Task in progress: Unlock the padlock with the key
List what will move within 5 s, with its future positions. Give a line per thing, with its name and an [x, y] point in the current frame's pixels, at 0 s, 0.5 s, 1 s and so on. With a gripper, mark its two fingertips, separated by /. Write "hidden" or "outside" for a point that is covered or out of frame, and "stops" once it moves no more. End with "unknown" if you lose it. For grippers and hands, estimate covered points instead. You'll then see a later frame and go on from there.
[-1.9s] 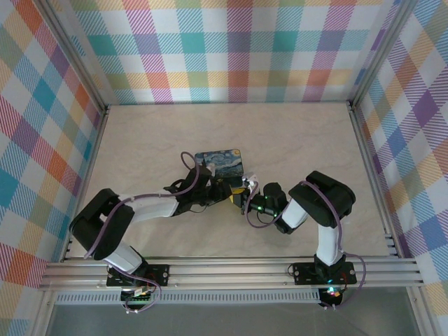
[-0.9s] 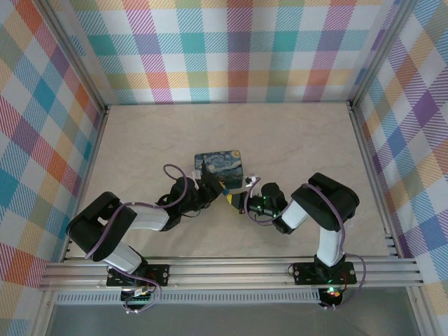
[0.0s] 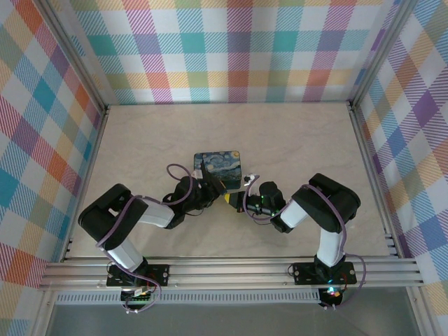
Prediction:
robot's left gripper: [220, 191]/[224, 186] [222, 188]/[223, 186] [223, 187]/[223, 186] [222, 188]/[222, 187] [221, 189]/[221, 188] [221, 190]/[221, 189] [221, 190]/[221, 189] [221, 190]/[221, 189] [221, 189]/[221, 188] [215, 192]/[220, 186] [192, 186]/[201, 176]
robot's right gripper: [226, 196]/[226, 196] [226, 195]/[226, 195] [225, 191]/[232, 189] [230, 191]/[241, 179] [226, 210]/[232, 192] [227, 205]/[230, 195] [226, 200]/[227, 195] [226, 197]/[226, 196] [226, 195]/[226, 195] [227, 196]/[227, 196] [230, 199]/[230, 199]

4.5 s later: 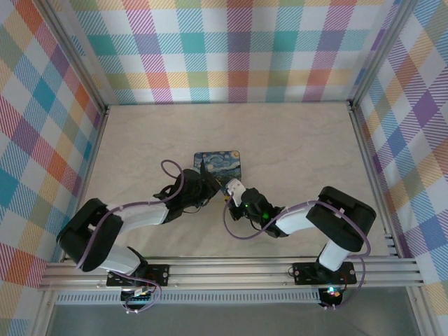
small silver key: [227, 197] [228, 198] [230, 199] [227, 200] [221, 198] [219, 199] stops
robot's left gripper: [214, 192]/[219, 186] [191, 186]/[201, 175] [188, 189]/[199, 178] [193, 181]/[204, 171] [196, 179]/[206, 171] [195, 183]/[204, 175] stops
robot's right gripper: [227, 196]/[227, 196] [230, 199]/[230, 199] [231, 200]/[231, 200] [231, 200]/[232, 200] [236, 200]/[241, 200] [231, 196]/[237, 194] [226, 191]/[232, 189] [223, 189]/[228, 188] stops

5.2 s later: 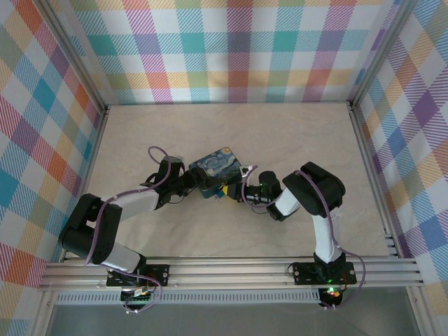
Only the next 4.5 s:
blue Starry Night tin box: [216, 172] [216, 172] [216, 172] [216, 172] [217, 169] [219, 163] stops
small blue padlock: [221, 192] [223, 193] [225, 192] [229, 190] [237, 189] [244, 192] [253, 198] stops
small silver key: [216, 198] [220, 199] [222, 197] [226, 195] [233, 194] [243, 198] [257, 203] [261, 202] stops
robot's left gripper: [196, 184]/[206, 176] [195, 185]/[205, 177] [195, 187]/[205, 179] [194, 189]/[205, 180] [195, 185]/[207, 175] [193, 172]/[206, 162] [186, 166]/[201, 156] [157, 172]/[177, 161] [125, 177]/[151, 167] [131, 176]/[157, 171]
robot's right gripper: [224, 188]/[224, 188] [227, 189]/[227, 189] [229, 187]/[230, 187] [234, 184]/[234, 184] [241, 185]/[241, 185] [251, 188]/[251, 188] [256, 192]/[256, 192] [259, 180]/[267, 181] [294, 161]/[317, 165] [297, 166]/[320, 167]

